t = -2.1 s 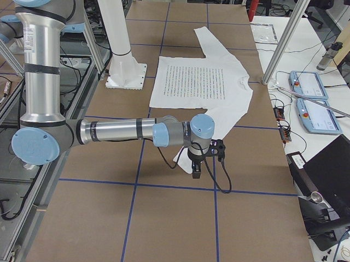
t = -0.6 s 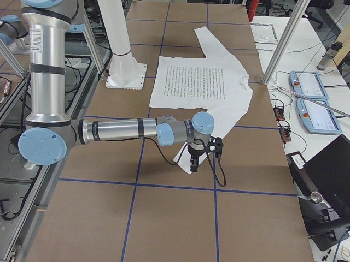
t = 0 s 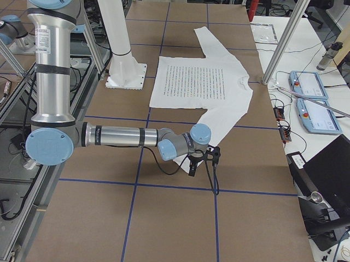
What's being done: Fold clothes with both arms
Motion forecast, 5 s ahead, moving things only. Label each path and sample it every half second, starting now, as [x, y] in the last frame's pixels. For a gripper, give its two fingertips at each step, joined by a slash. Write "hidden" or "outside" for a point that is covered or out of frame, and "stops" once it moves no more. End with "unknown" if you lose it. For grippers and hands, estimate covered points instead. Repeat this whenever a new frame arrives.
white long-sleeved printed shirt: [207, 91] [207, 91] [207, 91] [207, 91] [207, 91] [207, 91] [207, 88] [207, 84] [206, 81] [204, 79] [203, 79]
robot's right gripper: [195, 157]/[192, 173] [195, 160]/[191, 175] [194, 161]/[190, 175] [193, 162]/[189, 175] [191, 168]/[190, 169] [195, 157]/[194, 158] [210, 121]/[209, 121] [222, 80]/[222, 80] [221, 56]/[221, 56] [213, 50]/[213, 50] [210, 48]/[210, 48]

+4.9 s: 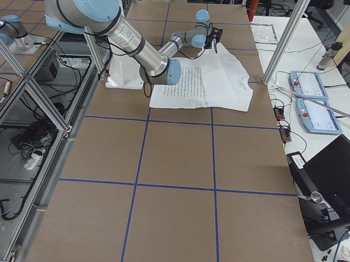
robot's left gripper: outside outside outside/[199, 0] [206, 6]/[204, 10] [208, 17]/[207, 21] [206, 24]/[205, 27] [204, 26]/[204, 29] stops
robot's right gripper: [210, 48]/[210, 48] [212, 48]/[211, 50] [215, 42]/[211, 51] [218, 58]/[212, 68] [222, 81]/[214, 92] [220, 93]/[213, 105] stops

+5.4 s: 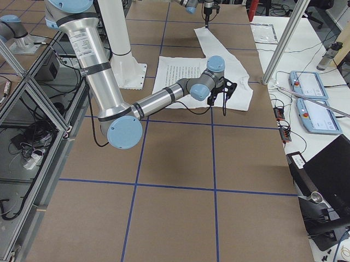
robot's left gripper: [206, 27]/[206, 29] [206, 27]/[205, 29] [205, 26]/[205, 29] [205, 27]/[205, 29] [205, 27]/[204, 30] [204, 28]/[204, 30] [205, 30]/[204, 30] [207, 26]/[207, 26] [206, 36]/[206, 37] [210, 51]/[210, 51] [215, 70]/[215, 70]
robot's right gripper: [220, 93]/[212, 105] [220, 93]/[213, 105] [219, 93]/[212, 105] [218, 93]/[211, 105] [218, 93]/[211, 105] [218, 93]/[211, 105] [218, 93]/[211, 105] [218, 93]/[211, 105] [220, 103]/[213, 116] [216, 116]/[209, 130] [214, 115]/[208, 129]

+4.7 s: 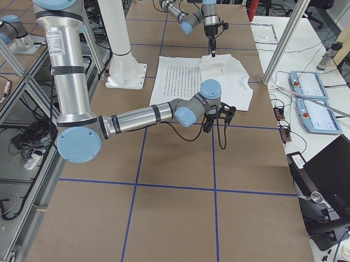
robot's left gripper: [214, 58]/[214, 59] [211, 75]/[211, 75] [206, 84]/[206, 84] [204, 88]/[204, 88] [203, 85]/[204, 85] [199, 71]/[200, 73] [195, 55]/[195, 56] stops
robot's right gripper: [216, 116]/[209, 130] [214, 114]/[207, 129] [213, 114]/[207, 128] [213, 115]/[206, 129] [209, 113]/[203, 128] [189, 102]/[182, 114] [164, 93]/[155, 102] [154, 99]/[145, 106] [154, 100]/[146, 107] [153, 103]/[148, 107] [151, 104]/[151, 104]

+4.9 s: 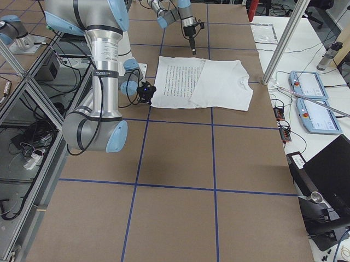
robot's left gripper: [194, 53]/[194, 55] [180, 51]/[181, 54] [162, 52]/[165, 56] [159, 54]/[161, 58] [159, 56]/[161, 60] [159, 57]/[161, 61] [160, 58]/[160, 58] [157, 55]/[157, 55] [147, 50]/[148, 50] [158, 43]/[158, 43] [189, 45]/[190, 45]
robot's right gripper: [151, 104]/[151, 104] [152, 101]/[152, 102] [154, 101]/[154, 101] [154, 101]/[154, 101] [154, 102]/[154, 102] [154, 102]/[154, 102] [154, 101]/[154, 101] [150, 99]/[150, 99] [143, 93]/[143, 93] [158, 87]/[158, 87] [194, 91]/[194, 92]

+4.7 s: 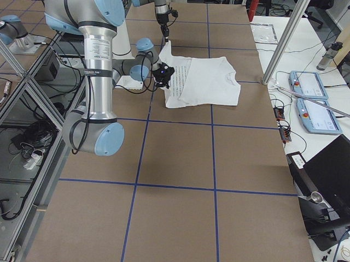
white long-sleeved printed shirt: [200, 80] [204, 80] [208, 80] [212, 81] stops
robot's left gripper: [167, 43]/[167, 43] [199, 44]/[199, 44] [214, 48]/[214, 49] [219, 53]/[220, 54] [222, 52]/[223, 52] [224, 48]/[224, 49] [222, 48]/[224, 49] stops
robot's right gripper: [169, 88]/[169, 88] [204, 95]/[204, 95] [223, 100]/[223, 100] [227, 101]/[227, 101] [229, 101]/[228, 103] [231, 96]/[228, 101] [208, 94]/[201, 101] [196, 98]/[188, 105] [195, 100]/[187, 106] [193, 102]/[188, 105] [190, 101]/[190, 101]

